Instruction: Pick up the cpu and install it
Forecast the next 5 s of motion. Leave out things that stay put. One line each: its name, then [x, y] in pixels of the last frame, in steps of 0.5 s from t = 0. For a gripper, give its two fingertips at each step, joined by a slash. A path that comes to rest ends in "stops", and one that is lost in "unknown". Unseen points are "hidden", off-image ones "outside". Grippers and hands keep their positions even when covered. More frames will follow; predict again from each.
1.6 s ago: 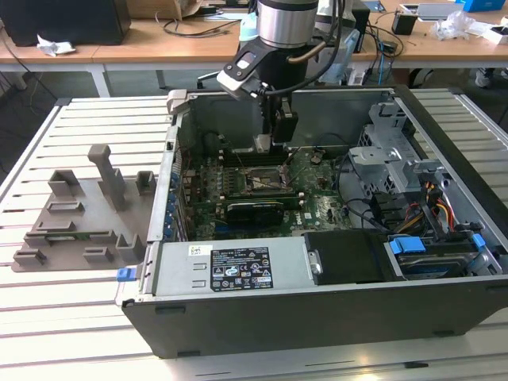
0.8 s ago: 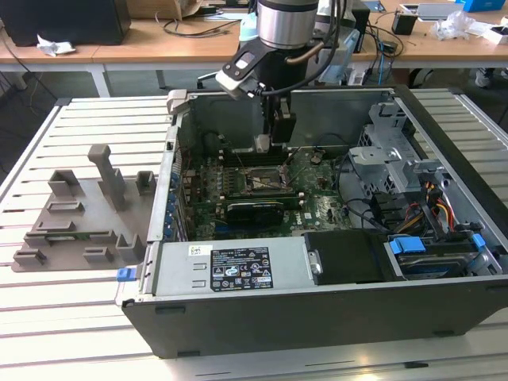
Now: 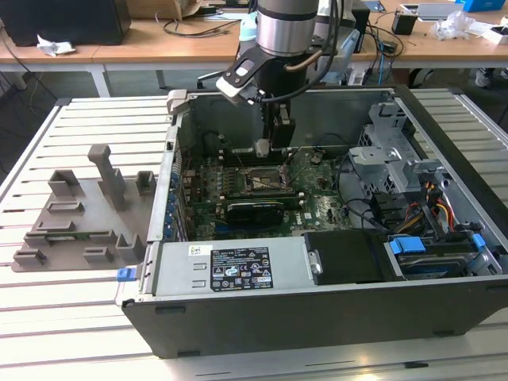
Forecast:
silver square CPU: [268, 148] [267, 152] [267, 156] [266, 158] [265, 161] [265, 164] [265, 167] [265, 172] [264, 175] stops
gripper: [274, 163]/[269, 146] [273, 168]/[269, 151] [273, 172]/[268, 155] [272, 173]/[267, 156] [271, 176]/[267, 159] [270, 180]/[267, 163] [270, 182]/[267, 166] [268, 187]/[265, 171] stops

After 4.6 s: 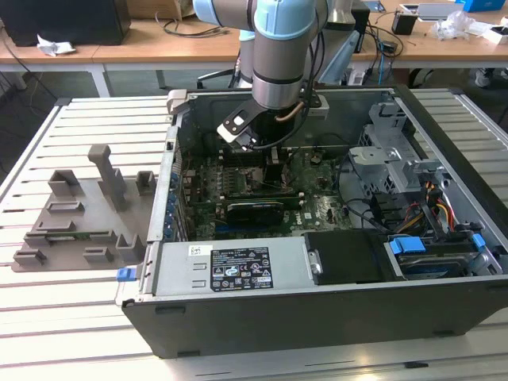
gripper: [267, 191]/[265, 174] [268, 192]/[265, 173] [268, 192]/[265, 173] [269, 193]/[266, 174] [269, 193]/[266, 173] [269, 188]/[266, 168] [269, 178]/[267, 163] [269, 159]/[268, 158] [269, 146]/[269, 146] stops

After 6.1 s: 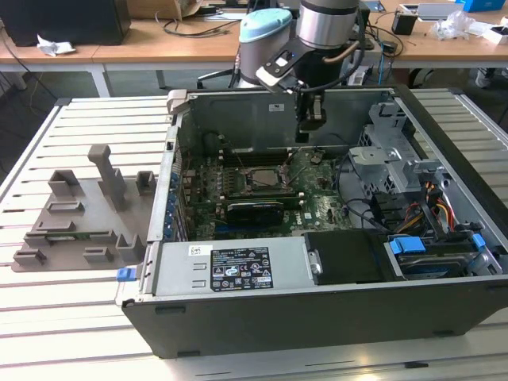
metal CPU socket retention bracket: [293, 167] [293, 167] [293, 167] [293, 167] [293, 167] [288, 167] [283, 167] [278, 167] [274, 170] [270, 173] [267, 177]
gripper: [306, 144]/[306, 144] [317, 146]/[317, 146] [316, 154]/[316, 153] [314, 159]/[314, 159] [308, 161]/[308, 160] [299, 161]/[299, 161] [293, 161]/[293, 161] [288, 162]/[288, 162] [270, 169]/[269, 169] [253, 176]/[253, 176] [249, 179]/[249, 178]

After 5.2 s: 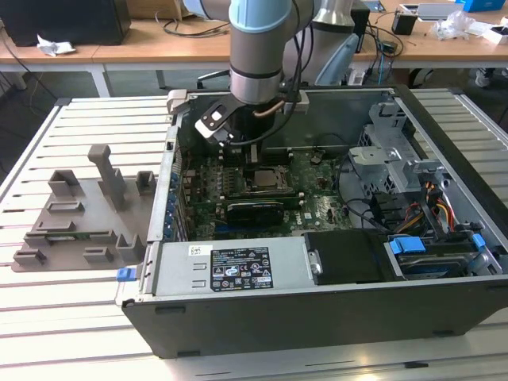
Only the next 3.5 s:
gripper: [248, 180]/[248, 180] [248, 181]/[248, 180] [253, 180]/[253, 179] [262, 179]/[261, 178] [270, 178]/[270, 177] [271, 174]/[271, 173] [263, 175]/[263, 175] [251, 176]/[251, 176]

